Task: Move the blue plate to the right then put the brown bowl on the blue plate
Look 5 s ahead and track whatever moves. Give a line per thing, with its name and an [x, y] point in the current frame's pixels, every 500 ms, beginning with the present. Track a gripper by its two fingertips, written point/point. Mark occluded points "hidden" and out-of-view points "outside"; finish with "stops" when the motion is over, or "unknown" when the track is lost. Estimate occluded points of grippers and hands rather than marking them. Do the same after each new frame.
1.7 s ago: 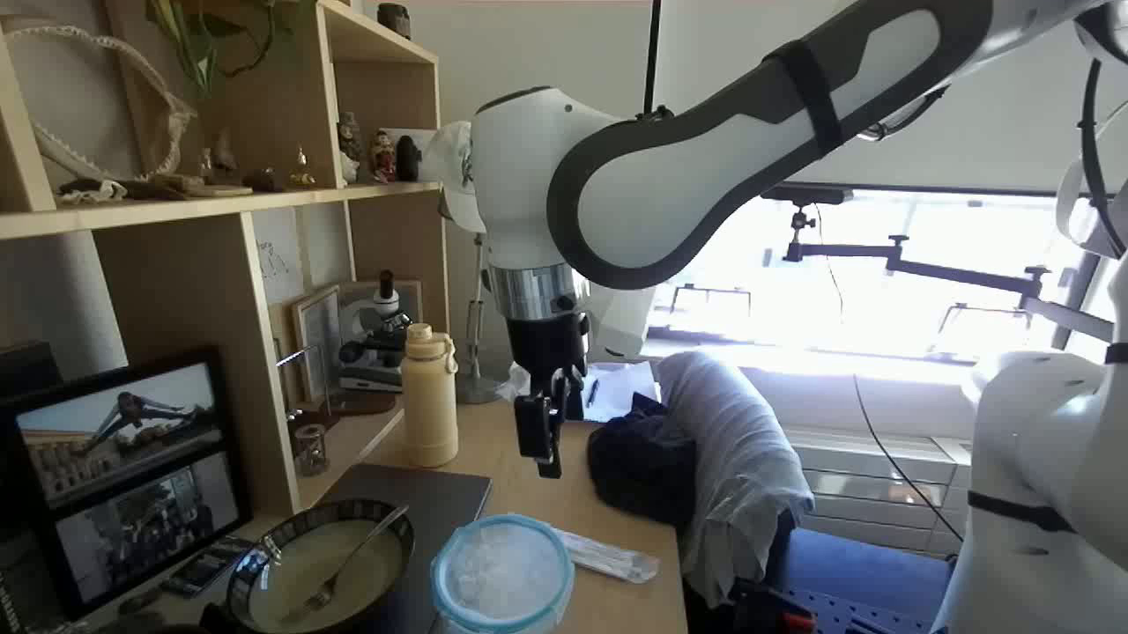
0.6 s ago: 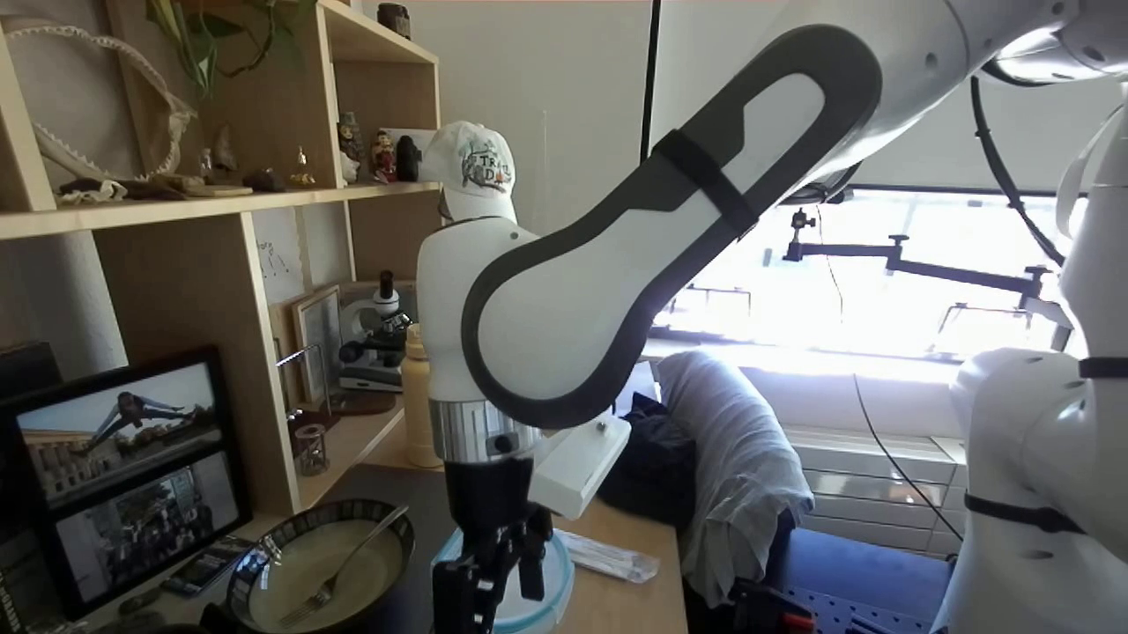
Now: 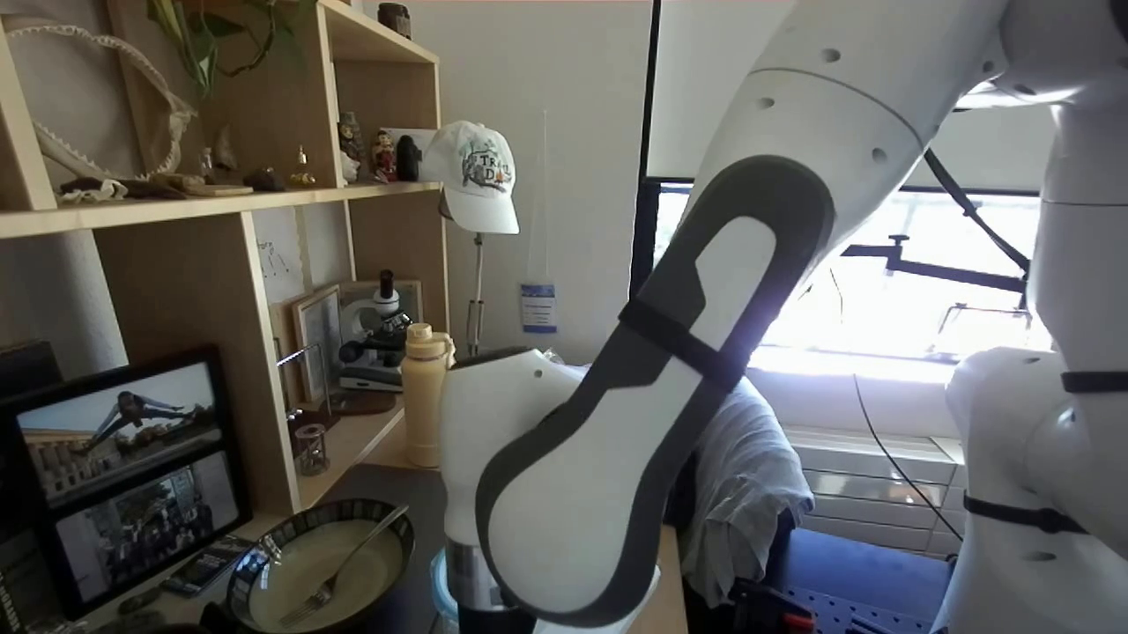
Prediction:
blue plate: hidden hidden hidden hidden hidden hidden hidden [448, 632] [472, 622] [480, 560] [496, 500]
gripper: outside outside outside outside outside outside outside [533, 632]/outside [568, 557]/[565, 559] [589, 480]/[586, 481] [598, 440]/[594, 439]

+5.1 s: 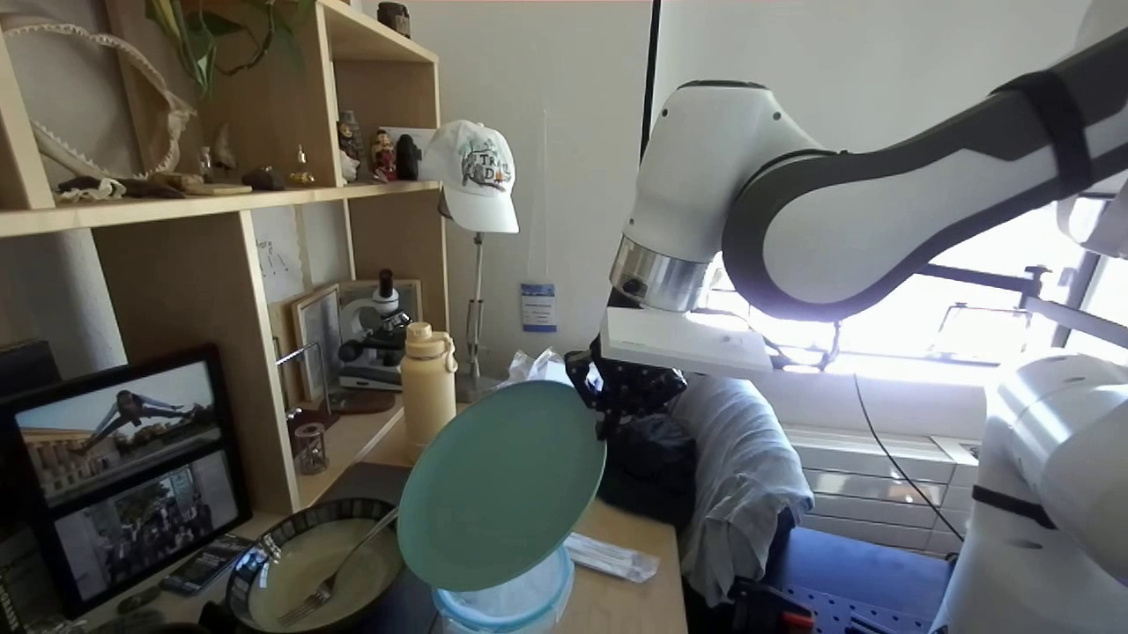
blue plate: [502, 486] [552, 456] [558, 455] [560, 456] [561, 449] [567, 429] [553, 441] [559, 447] [567, 446] [559, 454] [560, 459]
gripper: [603, 434]/[599, 434] [633, 429]/[629, 428] [637, 432]/[634, 431] [637, 432]/[634, 431] [634, 431]/[631, 430] [631, 420]/[628, 418] [594, 444]/[592, 442] [603, 455]/[602, 453] [606, 452]/[605, 450] [599, 463]/[598, 461] [598, 468]/[589, 453]

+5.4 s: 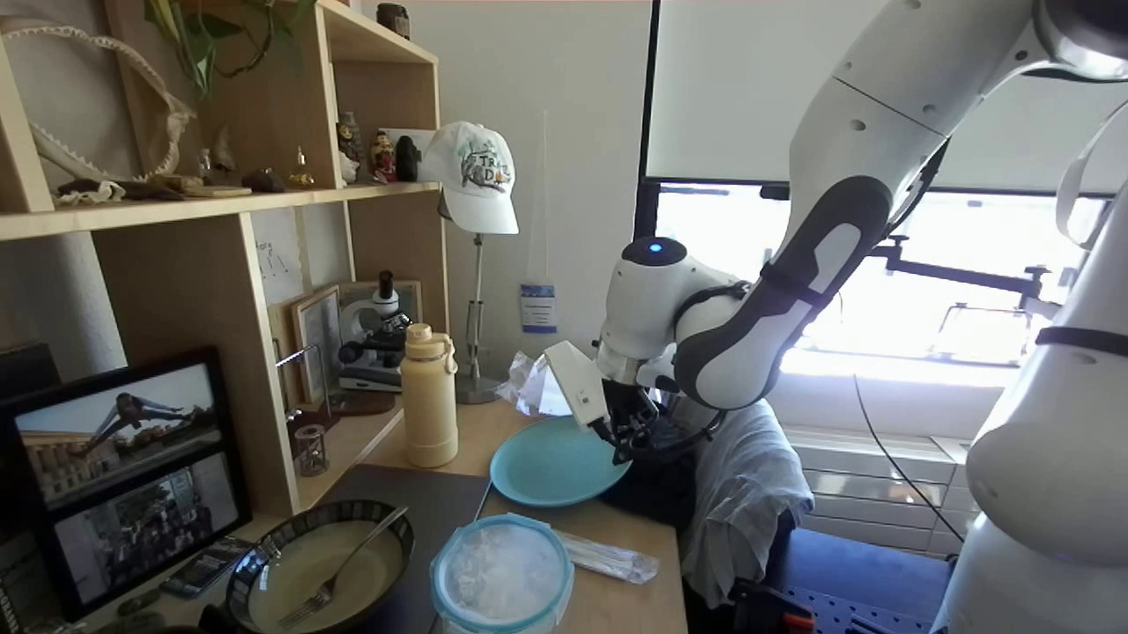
blue plate: [562, 461] [562, 461] [562, 460] [562, 460] [562, 460] [562, 460] [561, 461] [563, 465] [566, 471] [569, 481] [573, 488]
dark cloth: [643, 463] [643, 463] [643, 463] [643, 463] [643, 463] [644, 465] [645, 470] [651, 471] [659, 467] [671, 446] [688, 423]
gripper: [617, 458]/[598, 425] [646, 453]/[617, 412] [696, 451]/[665, 413] [701, 462]/[671, 425] [684, 484]/[654, 447] [673, 490]/[641, 454] [670, 484]/[642, 454] [668, 475]/[659, 464] [694, 474]/[689, 470] [728, 418]/[722, 415] [778, 370]/[772, 367]

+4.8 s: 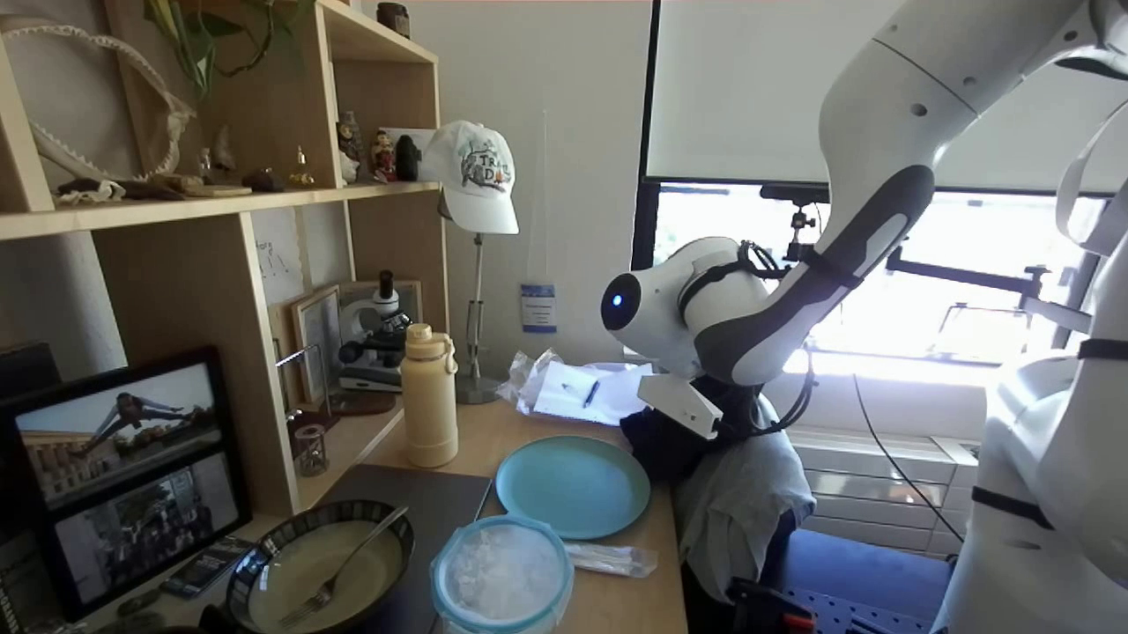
dark cloth: [680, 435] [697, 412] [710, 395] hidden hidden hidden hidden hidden hidden hidden hidden
gripper: [750, 386]/[744, 384] [841, 350]/[834, 346] [893, 346]/[867, 325] [820, 341]/[786, 306] [726, 350]/[694, 310] [639, 383]/[603, 339] [602, 422]/[554, 378] [603, 418]/[554, 373] [556, 422]/[498, 375] [439, 458]/[353, 419] [418, 461]/[330, 441]

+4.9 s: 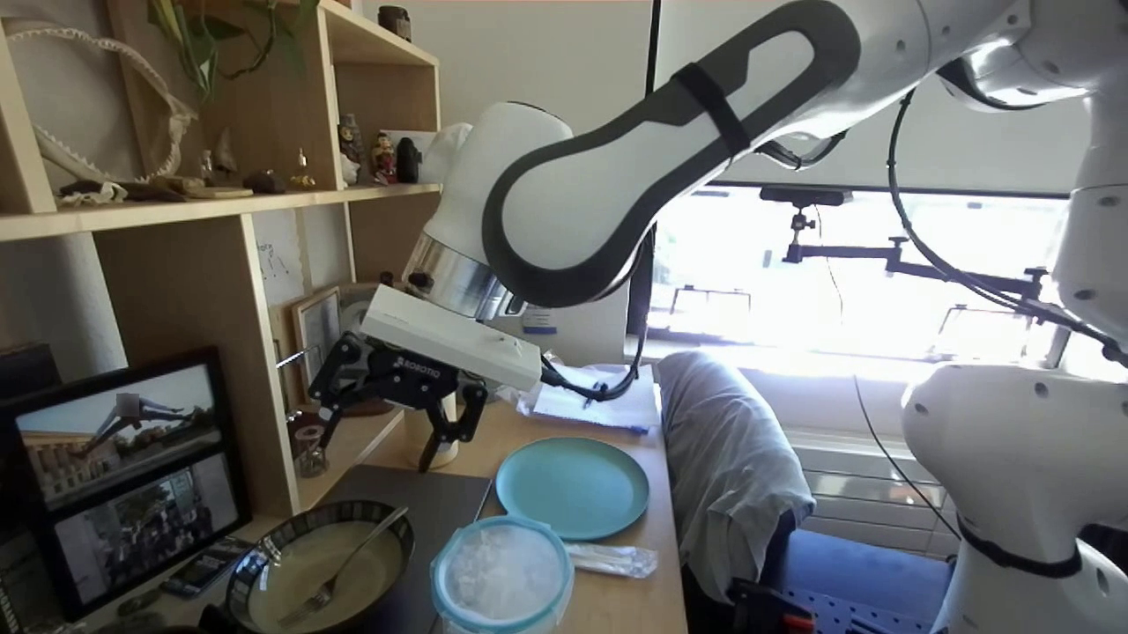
brown bowl: [322, 571] [322, 571] [322, 571] [322, 571] [322, 571] [314, 574] [299, 578] [285, 579] [280, 578] [290, 569] [330, 553]
metal fork: [347, 562] [347, 562] [347, 562] [347, 562] [347, 562] [342, 564] [328, 568] [314, 567] [308, 565] [317, 555] [346, 527]
gripper: [417, 462]/[327, 439] [427, 462]/[342, 449] [437, 470]/[355, 462] [441, 468]/[360, 461] [463, 473]/[394, 479] [416, 544]/[347, 563] [386, 540]/[324, 557] [374, 546]/[353, 552] [367, 542]/[357, 546] [374, 521]/[369, 522] [409, 502]/[404, 503]

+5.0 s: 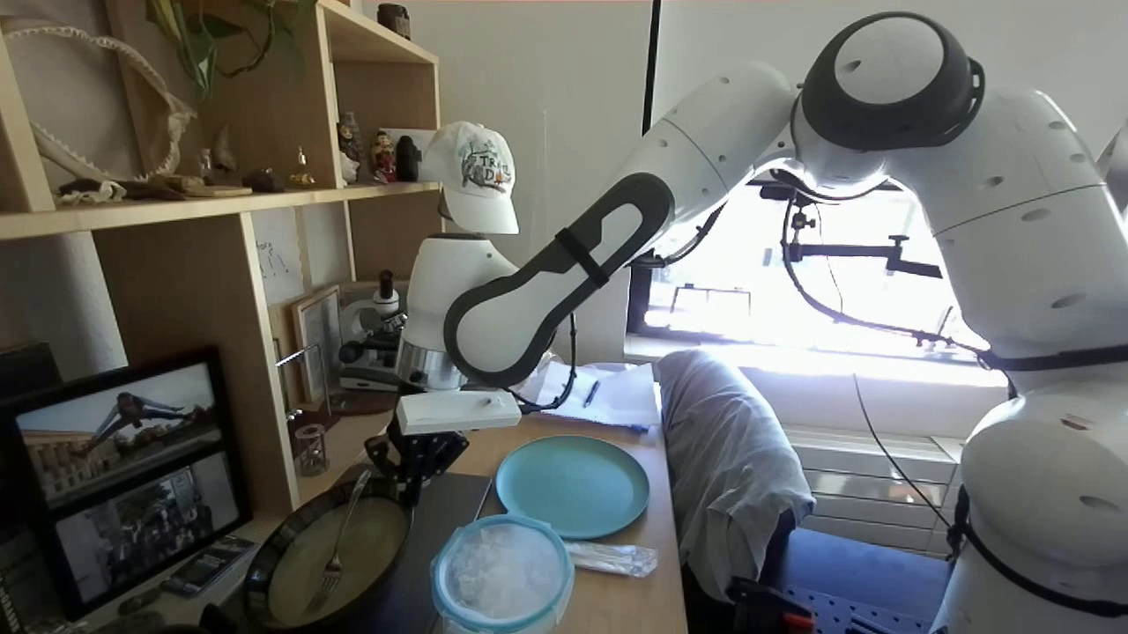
brown bowl: [330, 553] [348, 520] [367, 491] [420, 486] [462, 481] [503, 475] [529, 457] [552, 456] [564, 462] stops
metal fork: [346, 527] [312, 515] [330, 479] [386, 476] [433, 469] [479, 463] [512, 440] [539, 440] [555, 446] stops
gripper: [409, 502]/[404, 503] [428, 482]/[423, 482] [446, 466]/[441, 465] [493, 468]/[489, 466] [529, 468]/[525, 466] [568, 473]/[564, 470] [584, 460]/[580, 457] [600, 462]/[597, 459] [615, 470]/[612, 467] [629, 484]/[606, 459] [610, 517]/[560, 478]

